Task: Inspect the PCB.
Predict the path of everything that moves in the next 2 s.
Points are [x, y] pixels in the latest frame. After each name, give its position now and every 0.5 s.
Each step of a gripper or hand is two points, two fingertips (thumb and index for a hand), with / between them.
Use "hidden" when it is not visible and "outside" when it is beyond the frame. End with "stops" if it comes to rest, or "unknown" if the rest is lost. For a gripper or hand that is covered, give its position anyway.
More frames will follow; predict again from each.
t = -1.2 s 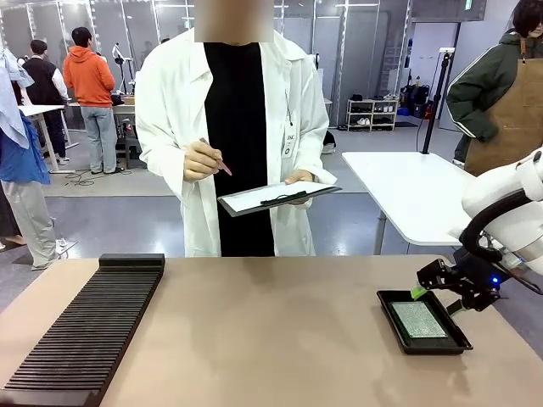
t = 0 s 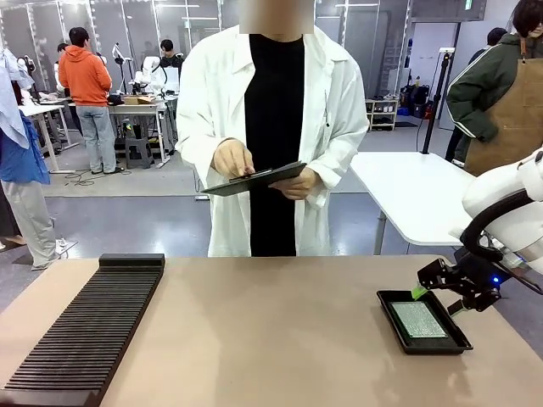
black clipboard with white paper: [255, 179] [270, 180] [262, 184] [266, 186] [269, 187]
pink pen: [243, 174] [254, 176] [258, 180] [264, 182] [267, 182]
hand on the left: [250, 166]/[252, 174] [255, 172]/[249, 180] [223, 178]/[237, 190] [218, 181]/[236, 195] [219, 181]/[237, 195]
hand on the right: [287, 171]/[270, 186] [299, 173]/[280, 186] [292, 178]/[286, 192] [292, 179]/[289, 195] [292, 180]/[289, 195]
robot's right gripper: [449, 313]/[416, 296] [456, 296]/[427, 272] [533, 302]/[531, 259] outside outside

